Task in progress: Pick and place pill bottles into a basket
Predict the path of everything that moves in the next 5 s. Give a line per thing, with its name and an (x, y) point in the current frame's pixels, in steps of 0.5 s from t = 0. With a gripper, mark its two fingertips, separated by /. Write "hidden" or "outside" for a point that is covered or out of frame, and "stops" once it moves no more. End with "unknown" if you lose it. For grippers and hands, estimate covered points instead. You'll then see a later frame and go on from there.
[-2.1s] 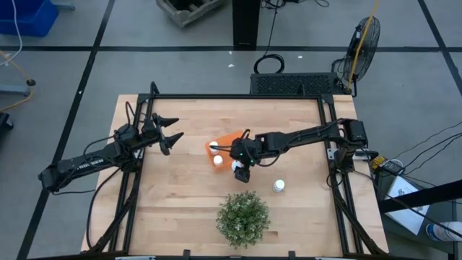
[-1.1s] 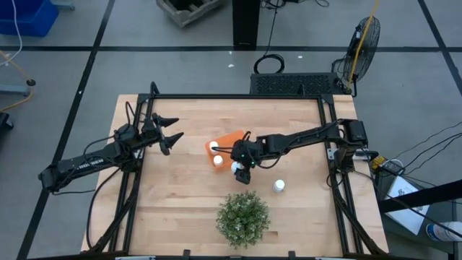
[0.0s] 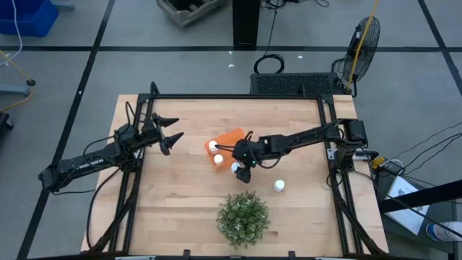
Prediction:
white pill bottle: (236, 168) (234, 168) (229, 166) (227, 154) (230, 136) (235, 136) (238, 135) (239, 137) stops
robot's right gripper: (235, 172)/(238, 161) (233, 171)/(234, 166) (228, 174)/(229, 169) (226, 152)/(226, 146) (230, 135)/(231, 129) (234, 139)/(235, 133) (238, 134)/(240, 129) (239, 139)/(241, 134) (237, 140)/(239, 135) (232, 142)/(237, 131) (235, 149)/(239, 136)

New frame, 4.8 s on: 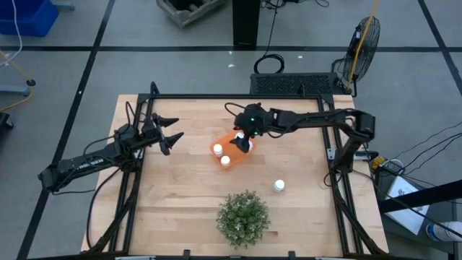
white pill bottle: (279, 186) (279, 186) (279, 186) (278, 188) (278, 191) (278, 192) (277, 193) (277, 193) (276, 194) (272, 188) (262, 174)
robot's right gripper: (230, 141)/(234, 130) (260, 157)/(265, 144) (281, 173)/(288, 160) (278, 183)/(283, 170) (274, 189)/(279, 177) (274, 195)/(279, 183) (276, 196)/(281, 184) (275, 196)/(280, 185) (276, 194)/(279, 187) (274, 190)/(275, 184) (261, 179)/(262, 173)

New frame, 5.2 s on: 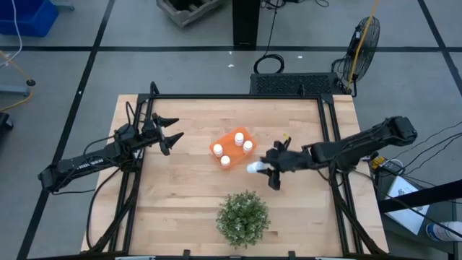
white pill bottle: (256, 168) (250, 161) (244, 155) (238, 148) (239, 153) (239, 157) (236, 159) stops
robot's right gripper: (258, 170)/(259, 163) (242, 153)/(243, 146) (232, 148)/(233, 141) (239, 150)/(240, 145) (241, 155)/(242, 149) (241, 159)/(242, 153) (236, 164)/(238, 152) (236, 157)/(237, 144) (264, 150)/(267, 137) (287, 149)/(287, 136) (291, 149)/(291, 136)

